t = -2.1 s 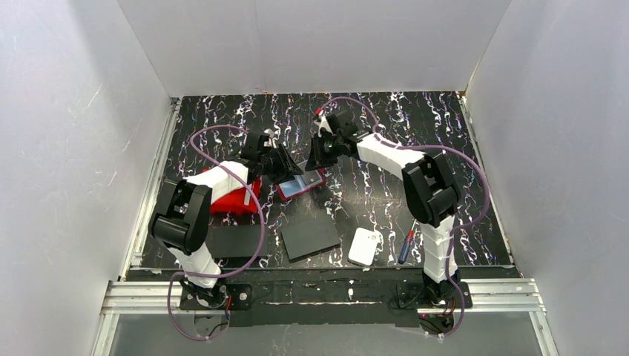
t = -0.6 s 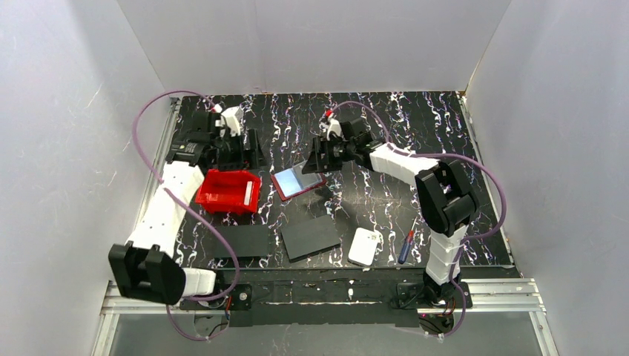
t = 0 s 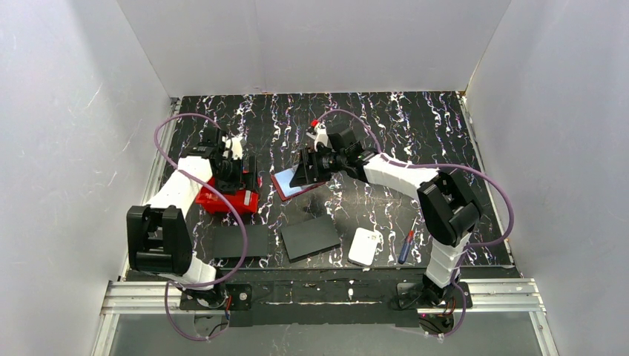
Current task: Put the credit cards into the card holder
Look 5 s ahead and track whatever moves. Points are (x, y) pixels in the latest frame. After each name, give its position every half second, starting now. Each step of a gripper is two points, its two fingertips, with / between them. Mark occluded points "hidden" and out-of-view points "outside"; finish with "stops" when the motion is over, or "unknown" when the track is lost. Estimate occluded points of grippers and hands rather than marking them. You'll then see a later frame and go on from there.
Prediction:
red plastic bin: (229, 191) (229, 191) (229, 191) (230, 189) (236, 186) stops
right gripper: (291, 184)/(299, 185) (281, 187)/(289, 189) (260, 209)/(267, 212) (258, 206)/(264, 210) (257, 206)/(263, 209) (257, 204)/(263, 208) stops

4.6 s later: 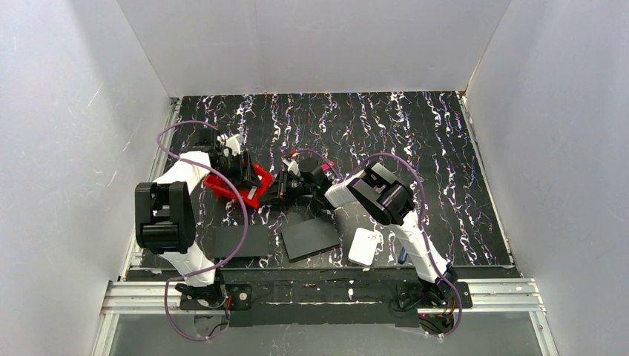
left gripper: (250, 188)/(260, 184) (249, 187)/(260, 183) (248, 188)/(259, 184) (248, 188)/(258, 184) (247, 186)/(255, 182) (246, 184)/(252, 180) (245, 185)/(253, 180) (244, 186)/(254, 181) (244, 184)/(253, 179) (243, 183)/(251, 178) (237, 181)/(248, 176)
right gripper: (259, 200)/(265, 204) (260, 198)/(266, 202) (261, 188)/(267, 193) (261, 182)/(267, 186) (259, 184)/(265, 189) stops

